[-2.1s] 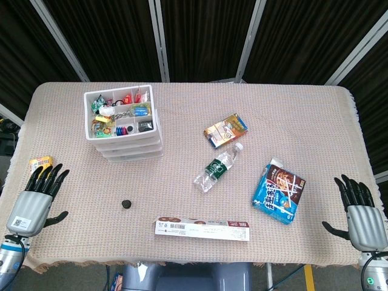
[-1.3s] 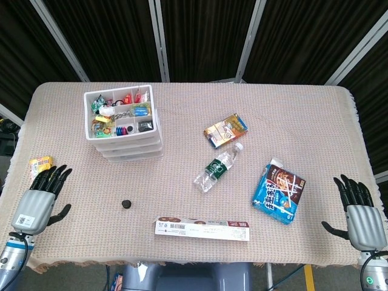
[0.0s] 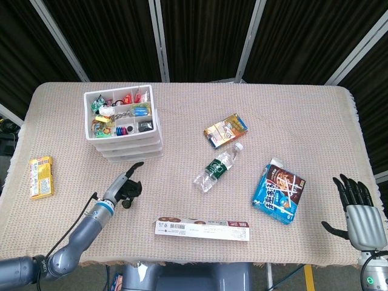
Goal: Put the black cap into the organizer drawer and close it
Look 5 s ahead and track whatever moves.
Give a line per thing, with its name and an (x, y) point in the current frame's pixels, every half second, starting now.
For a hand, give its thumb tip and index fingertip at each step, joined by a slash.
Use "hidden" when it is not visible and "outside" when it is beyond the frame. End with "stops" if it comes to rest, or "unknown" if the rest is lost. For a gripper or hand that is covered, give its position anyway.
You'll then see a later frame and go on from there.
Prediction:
clear plastic drawer: (132, 142) (132, 142) (132, 142) (132, 141) (132, 144) (132, 149) (133, 156) (133, 156) (133, 156) (133, 156) (136, 162)
left robot hand: (139, 182)/(144, 163) (133, 175)/(135, 156) (134, 170)/(135, 152) (139, 168)/(140, 150) (142, 170)/(143, 153) (142, 175)/(145, 158) (139, 187)/(147, 170) (125, 188)/(138, 170) (107, 176)/(116, 158) (111, 181)/(119, 165) (113, 189)/(123, 174)

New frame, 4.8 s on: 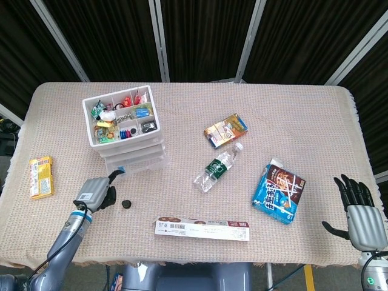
black cap: (126, 204) (126, 204) (126, 204) (126, 204) (126, 204) (126, 204) hidden hidden hidden hidden (136, 178)
left robot hand: (113, 187)/(124, 172) (111, 194)/(123, 178) (112, 213)/(124, 178) (106, 222)/(128, 194) (123, 207)/(133, 197) (126, 207)/(134, 199) (127, 206)/(136, 198) (127, 206)/(136, 198) (129, 207)/(138, 199) (130, 201)/(139, 194) (134, 186)/(143, 177)

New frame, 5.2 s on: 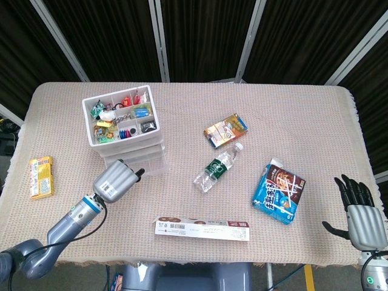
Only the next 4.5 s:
black cap: (136, 178) (127, 167) (131, 173) (131, 173) (130, 170) (127, 163) hidden hidden hidden hidden
clear plastic drawer: (136, 165) (136, 165) (136, 165) (136, 165) (136, 162) (133, 156) (131, 144) (128, 141) stops
left robot hand: (135, 181)/(144, 171) (126, 170)/(134, 154) (126, 179)/(139, 164) (135, 195)/(146, 184) (139, 202)/(148, 190) (133, 191)/(141, 179) (125, 178)/(130, 165) (115, 171)/(119, 158) (114, 169)/(116, 157) (87, 191)/(84, 161)

